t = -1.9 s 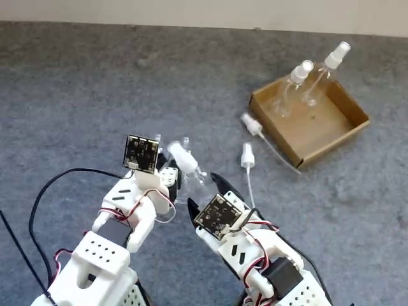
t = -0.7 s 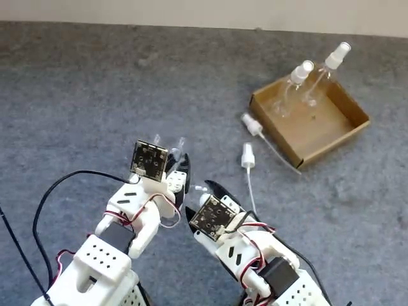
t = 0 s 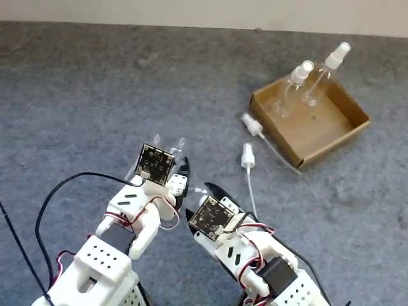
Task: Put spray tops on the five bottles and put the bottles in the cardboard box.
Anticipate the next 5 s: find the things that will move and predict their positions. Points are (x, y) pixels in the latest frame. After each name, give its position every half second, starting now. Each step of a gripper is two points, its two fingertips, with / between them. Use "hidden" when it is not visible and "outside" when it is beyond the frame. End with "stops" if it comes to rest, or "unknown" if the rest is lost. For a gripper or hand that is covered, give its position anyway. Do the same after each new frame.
clear bottle with white spray top: (210, 207) (210, 206) (210, 205) (211, 206) (213, 208) (214, 208) (210, 207) (206, 207) (207, 203) (229, 185) (267, 153)
clear plastic bottle: (168, 170) (170, 171) (171, 172) (176, 174) (182, 177) stops
left gripper: (171, 157)/(186, 156) (173, 159)/(186, 159) (175, 163)/(188, 162) (179, 166)/(191, 166) (182, 168)/(193, 169) (180, 167)/(190, 167) (179, 166)/(190, 167) (176, 164)/(185, 165) (173, 164)/(181, 165) (168, 165)/(175, 165) (164, 166)/(171, 166)
right gripper: (186, 208)/(205, 182) (187, 206)/(207, 181) (186, 205)/(209, 179) (187, 205)/(210, 177) (188, 204)/(212, 175) (190, 200)/(216, 173) (189, 202)/(215, 177) (191, 207)/(216, 188) (195, 205)/(219, 192) (218, 182)/(242, 173) (258, 150)/(282, 146)

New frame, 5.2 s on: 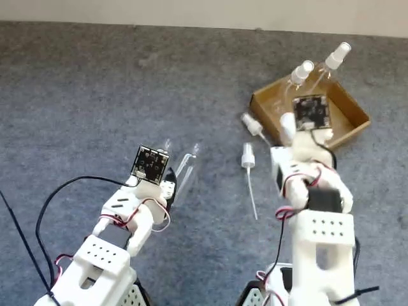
clear bottle with white spray top: (284, 138) (319, 129) (340, 112) (352, 100) (350, 96) (349, 91) (345, 92) (342, 97) (343, 97) stops
right gripper: (276, 138)/(300, 135) (310, 128)/(334, 130) (332, 109)/(354, 114) (343, 96)/(366, 102) (341, 92)/(364, 98) (339, 87)/(362, 94) (336, 88)/(358, 95) (331, 93)/(355, 100) (329, 94)/(356, 103) (325, 96)/(356, 105) (322, 95)/(355, 104)

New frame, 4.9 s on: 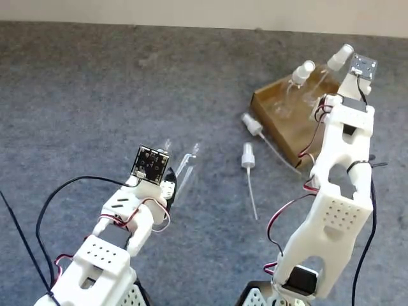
left gripper: (164, 166)/(171, 167) (164, 166)/(171, 167) (164, 166)/(171, 167) (153, 163)/(160, 164) (143, 161)/(149, 162) (132, 159)/(138, 160) (120, 157)/(127, 158) stops
right gripper: (320, 96)/(354, 105) (329, 88)/(362, 97) (339, 76)/(372, 85) (317, 96)/(352, 103) (283, 118)/(317, 119) (242, 140)/(271, 135) (200, 163)/(226, 150) (189, 163)/(217, 154) (175, 164)/(201, 155) (172, 168)/(198, 159) (174, 176)/(199, 167)

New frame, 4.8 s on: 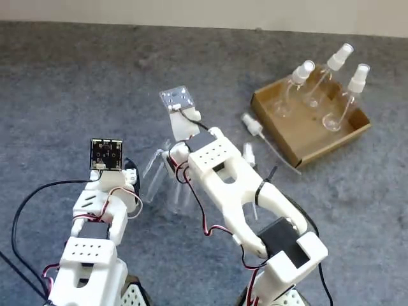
clear plastic bottle: (184, 182) (185, 185) (186, 187) (187, 187) (188, 188) (188, 188) (188, 188) (197, 190) (211, 197) (215, 203) (214, 203)
right gripper: (174, 175)/(200, 166) (175, 178)/(199, 170) (176, 179)/(199, 172) (176, 179)/(198, 173) (177, 180)/(198, 174) (177, 180)/(198, 174) (177, 180)/(198, 174) (186, 186)/(207, 179) (199, 198)/(222, 190) (201, 206)/(225, 196) (200, 206)/(225, 198)

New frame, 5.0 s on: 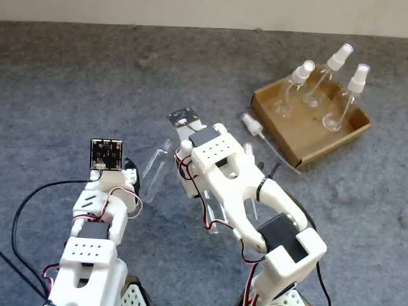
clear plastic bottle: (214, 203) (212, 207) (214, 201) (217, 182) (253, 169) (278, 165) (289, 169) (299, 170) (308, 170) (314, 171) (319, 171)
left gripper: (120, 157)/(127, 158) (120, 157)/(127, 158) (120, 157)/(127, 158) (120, 157)/(127, 158) (129, 158)/(136, 159) (142, 158)/(149, 159) (164, 157)/(171, 159) (191, 156)/(198, 159) (212, 156)/(223, 161) (223, 156)/(242, 163) (234, 156)/(261, 166)
right gripper: (200, 206)/(225, 198) (201, 212)/(224, 206) (202, 205)/(225, 198) (200, 180)/(226, 170) (234, 169)/(265, 163) (259, 164)/(293, 162) (269, 165)/(304, 167) (280, 161)/(314, 169) (289, 159)/(323, 171) (297, 158)/(329, 172) (304, 157)/(335, 173)

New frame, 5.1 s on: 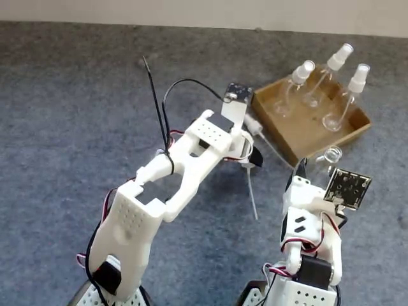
clear plastic bottle: (319, 171) (319, 171) (309, 168) (276, 172) (244, 176) (230, 173) (220, 171) stops
white spray top with tube: (249, 171) (226, 168) (210, 149) (194, 145) (179, 142) (179, 137) (179, 129) (181, 110) (184, 92) (187, 89) (202, 99)
left gripper: (234, 156)/(261, 166) (230, 155)/(240, 161) (214, 136)/(224, 143) (202, 126)/(215, 133) (190, 116)/(206, 122) (186, 109)/(203, 114) (183, 100)/(201, 105) (177, 89)/(202, 93) (172, 78)/(204, 81) (168, 80)/(206, 80) (184, 92)/(224, 93)
right gripper: (304, 157)/(335, 173) (304, 157)/(335, 173) (289, 156)/(323, 170) (257, 164)/(292, 169) (225, 173)/(260, 168) (211, 170)/(245, 162) (200, 167)/(233, 157) stops

